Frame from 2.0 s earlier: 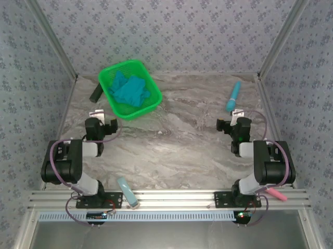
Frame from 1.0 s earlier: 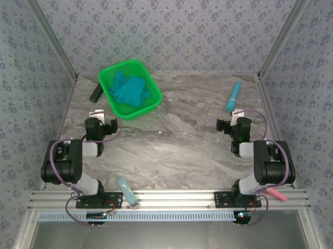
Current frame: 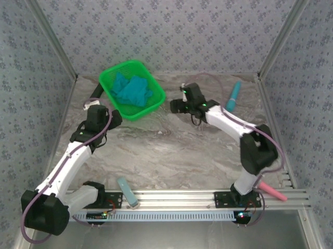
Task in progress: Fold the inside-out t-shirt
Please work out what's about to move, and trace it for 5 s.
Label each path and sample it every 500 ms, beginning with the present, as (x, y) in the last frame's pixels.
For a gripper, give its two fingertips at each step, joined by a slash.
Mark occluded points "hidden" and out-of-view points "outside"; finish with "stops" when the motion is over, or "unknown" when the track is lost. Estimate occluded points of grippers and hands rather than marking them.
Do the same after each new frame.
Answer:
teal t-shirt: (132, 90) (132, 90) (135, 103) (143, 119) (143, 120) (141, 115) (132, 103) (115, 100) (105, 103) (112, 107) (120, 113)
green plastic basket: (132, 90) (132, 90) (135, 103) (142, 119) (143, 119) (143, 119) (140, 120) (142, 114) (160, 98) (192, 87) (207, 81)
blue toy microphone: (234, 96) (234, 96) (234, 96) (234, 96) (234, 96) (234, 96) (234, 96) (234, 96) (234, 96) (235, 97) (244, 98)
robot's left gripper: (97, 122)/(115, 115) (94, 129)/(111, 120) (102, 128)/(119, 120) (117, 124)/(134, 119) (135, 118)/(152, 116) (145, 117)/(145, 117) (124, 92)/(125, 92) (100, 91)/(101, 91) (98, 95)/(99, 95) (101, 100)/(102, 100) (112, 104)/(112, 104)
robot's right gripper: (174, 105)/(188, 104) (159, 94)/(167, 94) (169, 108)/(173, 109) (176, 125)/(188, 125) (174, 116)/(186, 115) (170, 119)/(181, 117) (165, 125)/(170, 124) (161, 128)/(164, 128) (173, 117)/(175, 118) (191, 104)/(192, 106) (193, 92)/(196, 100)

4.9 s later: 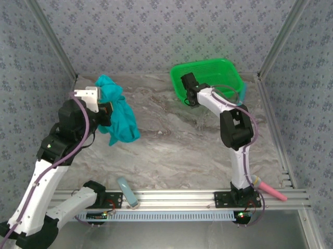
teal t-shirt: (118, 112) (130, 119) (152, 130) (163, 137) (162, 145) (160, 149) (158, 125) (153, 121) (150, 128) (150, 128) (146, 130)
blue toy microphone: (241, 98) (252, 101) (263, 104) (271, 108) stops
robot's left gripper: (108, 103)/(109, 103) (124, 107)/(125, 107) (152, 119)/(152, 119) (166, 126)/(167, 126) (155, 124)/(165, 127) (149, 144)/(151, 144) (142, 99)/(143, 99) (140, 136)/(143, 136) (130, 131)/(143, 130) (135, 134)/(146, 131) (136, 134)/(147, 131)
robot's right gripper: (195, 96)/(197, 101) (191, 83)/(199, 94) (194, 112)/(208, 115) (192, 119)/(206, 121) (177, 137)/(190, 133) (165, 152)/(169, 151) (173, 96)/(173, 96) (189, 133)/(194, 132) (164, 136)/(173, 134) (162, 116)/(170, 117) (153, 122)/(153, 122)

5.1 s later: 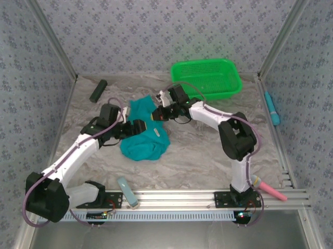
teal t-shirt: (144, 131) (154, 132) (155, 132) (153, 138) (150, 148) (150, 144) (152, 129) (167, 129) (169, 130) (168, 126) (168, 122)
robot's left gripper: (134, 132)/(145, 128) (129, 131)/(141, 126) (142, 129)/(155, 125) (127, 127)/(139, 122) (122, 133)/(134, 125) (134, 139)/(134, 139) (142, 106)/(142, 105) (147, 126)/(155, 128) (136, 142)/(147, 141) (147, 160)/(160, 161) (143, 149)/(143, 149)
robot's right gripper: (151, 119)/(151, 119) (157, 127)/(162, 126) (169, 131)/(177, 130) (157, 121)/(157, 121) (139, 154)/(143, 151) (149, 126)/(156, 125) (160, 108)/(160, 109) (177, 141)/(183, 139) (196, 134)/(208, 136) (184, 159)/(194, 160) (199, 150)/(199, 150)

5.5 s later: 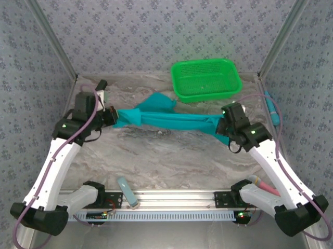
teal t-shirt: (168, 117) (164, 91) (170, 116) (167, 120) (165, 123) (157, 136) (159, 139) (156, 138) stops
robot's left gripper: (115, 114)/(115, 114) (114, 53)/(114, 53) (121, 118)/(123, 117) (110, 141)/(120, 134) (122, 142)/(126, 139) (108, 127)/(109, 126) (114, 132)/(118, 130) (123, 120)/(123, 120) (124, 109)/(130, 108) (119, 125)/(126, 123) (118, 121)/(124, 120)
robot's right gripper: (225, 126)/(225, 126) (237, 81)/(237, 82) (220, 134)/(227, 135) (198, 143)/(208, 144) (200, 157)/(203, 158) (156, 181)/(160, 179) (195, 130)/(202, 132) (184, 157)/(184, 157) (185, 142)/(192, 143) (186, 138)/(193, 139) (188, 139)/(188, 139)

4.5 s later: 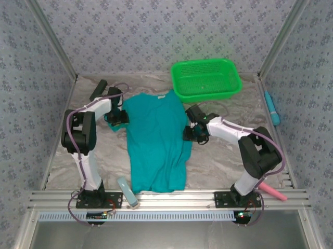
robot's left gripper: (119, 125)/(126, 123) (118, 121)/(124, 120) (119, 120)/(126, 119) (119, 120)/(126, 119) (119, 120)/(126, 118) (119, 120)/(126, 118) (119, 120)/(126, 118) (119, 120)/(126, 118) (121, 120)/(127, 117) (122, 118)/(130, 115) (136, 144)/(145, 144)
robot's right gripper: (186, 138)/(193, 139) (187, 139)/(188, 139) (161, 143)/(170, 142) (174, 129)/(181, 130) (177, 126)/(177, 126) (184, 120)/(187, 120) (202, 120)/(214, 124) (201, 126)/(201, 126) (208, 107)/(211, 107) (202, 128)/(212, 130) (184, 171)/(188, 170)

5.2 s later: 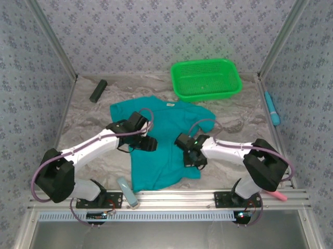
robot's left gripper: (146, 146)/(155, 147) (179, 160)/(182, 169) (182, 170)/(182, 180) (190, 169)/(189, 180) (191, 166)/(191, 177) (192, 163)/(193, 170) (190, 165)/(190, 170) (188, 163)/(188, 165) (186, 166)/(187, 172) (186, 168)/(187, 174) (185, 169)/(186, 177)
robot's right gripper: (193, 163)/(193, 163) (205, 154)/(215, 158) (204, 169)/(204, 170) (201, 165)/(209, 173) (205, 162)/(205, 162) (205, 159)/(205, 159) stops

